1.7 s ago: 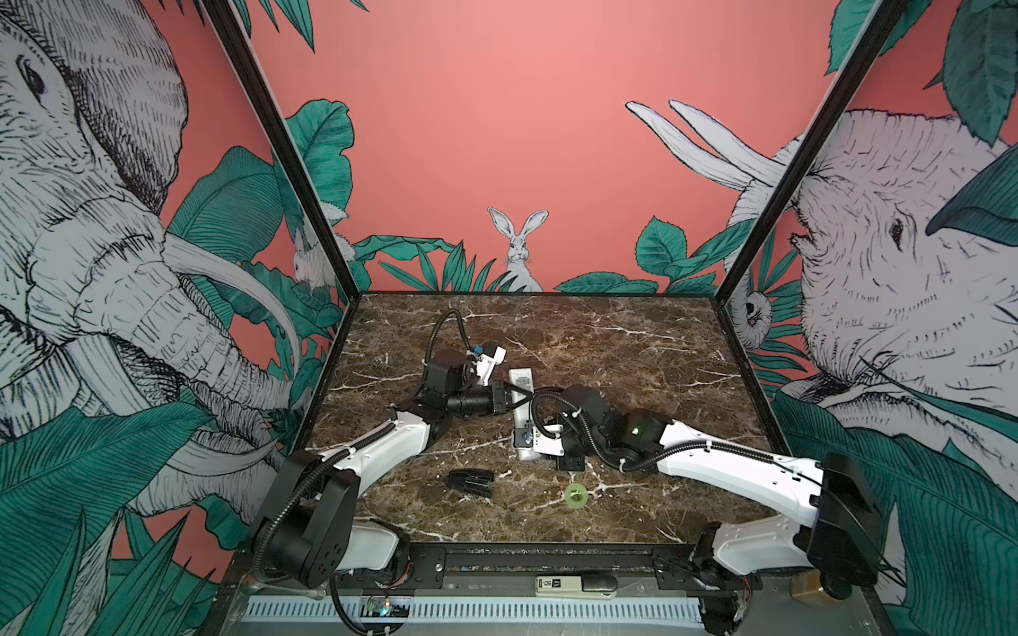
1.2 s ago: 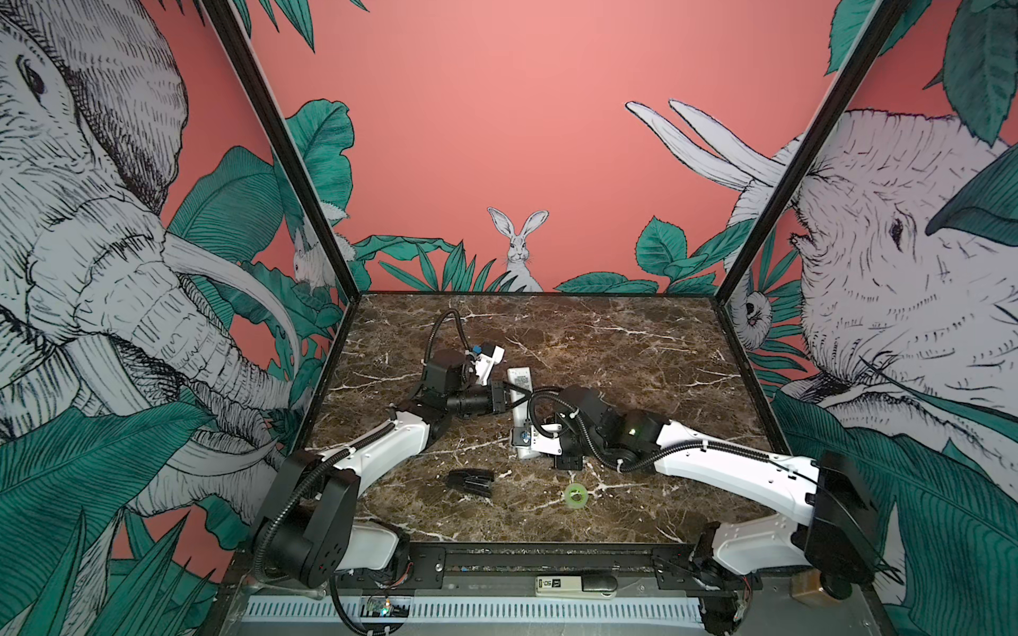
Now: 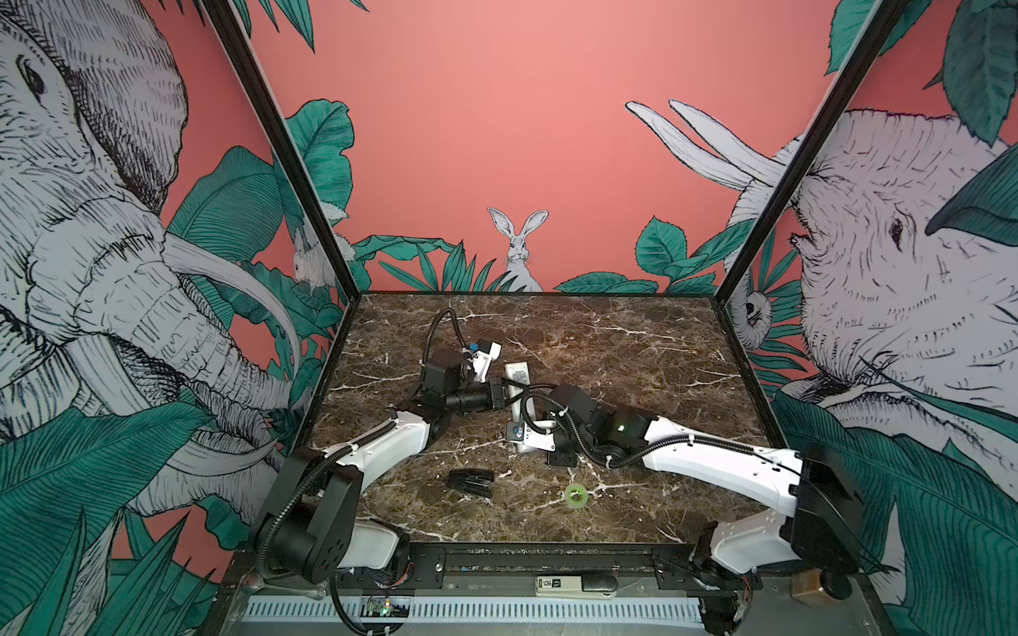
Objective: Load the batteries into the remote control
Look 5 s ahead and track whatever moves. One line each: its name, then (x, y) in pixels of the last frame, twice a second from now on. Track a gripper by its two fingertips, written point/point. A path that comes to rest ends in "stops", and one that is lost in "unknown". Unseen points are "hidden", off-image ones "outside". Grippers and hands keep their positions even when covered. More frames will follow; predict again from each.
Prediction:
right gripper: (527, 434)/(530, 440) (525, 431)/(528, 437) (528, 434)/(531, 440) (552, 432)/(555, 439) (590, 402)/(596, 413) (593, 415)/(598, 426) stops

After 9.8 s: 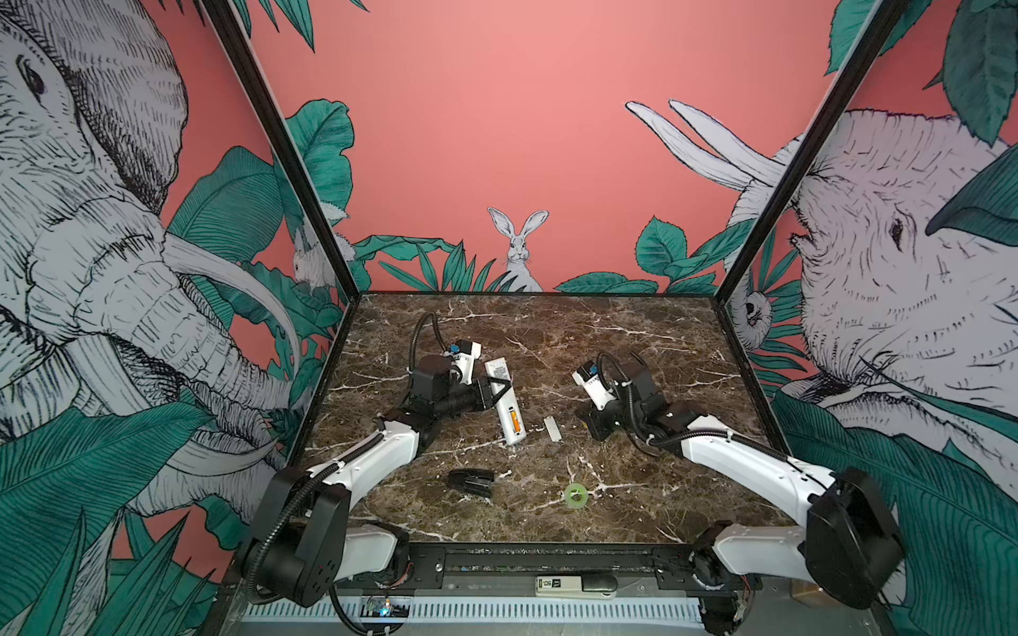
orange battery: hidden (565, 423) (551, 418) (537, 414) (530, 412) stops
right gripper: (592, 432)/(596, 437) (555, 412)/(558, 418) (543, 407)/(546, 413) (530, 401)/(533, 408) (520, 397)/(523, 404) (516, 396)/(519, 403) (515, 396)/(519, 402) (517, 397)/(520, 404) (517, 399)/(520, 405) (523, 404)/(527, 411) (529, 409)/(533, 415)

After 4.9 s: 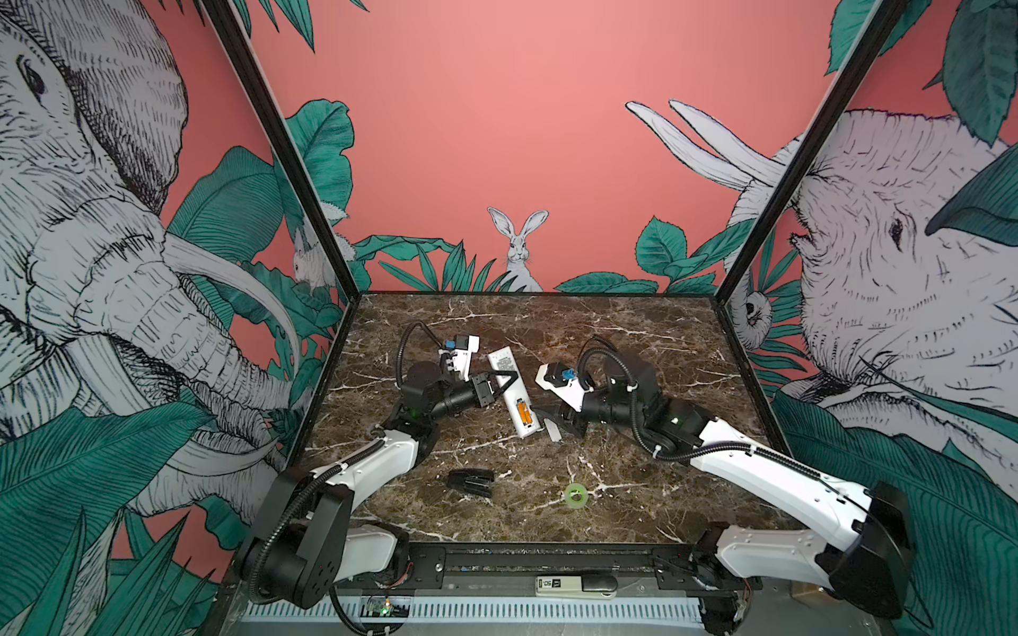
white remote control: (514, 393) (515, 399) (515, 402) (515, 402) (514, 402) (514, 402) (514, 401) (513, 400) (509, 401) (503, 402) (494, 405)
orange battery: (523, 413) (522, 421) (522, 425) (521, 425) (521, 426) (520, 426) (520, 425) (520, 423) (517, 421) (511, 423) (503, 424)
orange battery: (527, 412) (527, 420) (527, 425) (526, 425) (525, 426) (525, 426) (525, 425) (524, 423) (520, 421) (515, 421) (506, 424)
left gripper: (517, 374)/(512, 385) (520, 380)/(515, 391) (520, 383)/(515, 394) (520, 383)/(515, 394) (519, 383)/(514, 394) (519, 383)/(514, 394) (518, 382)/(513, 393) (517, 381)/(512, 392) (512, 382)/(507, 393) (506, 383)/(501, 394) (497, 385)/(492, 397)
right gripper: (530, 407)/(533, 413) (528, 415)/(531, 421) (527, 420)/(530, 426) (526, 421)/(529, 427) (525, 422)/(529, 428) (525, 423)/(528, 429) (525, 425)/(528, 431) (528, 424)/(531, 430) (557, 417)/(562, 425) (562, 409)/(568, 418) (557, 415)/(566, 430)

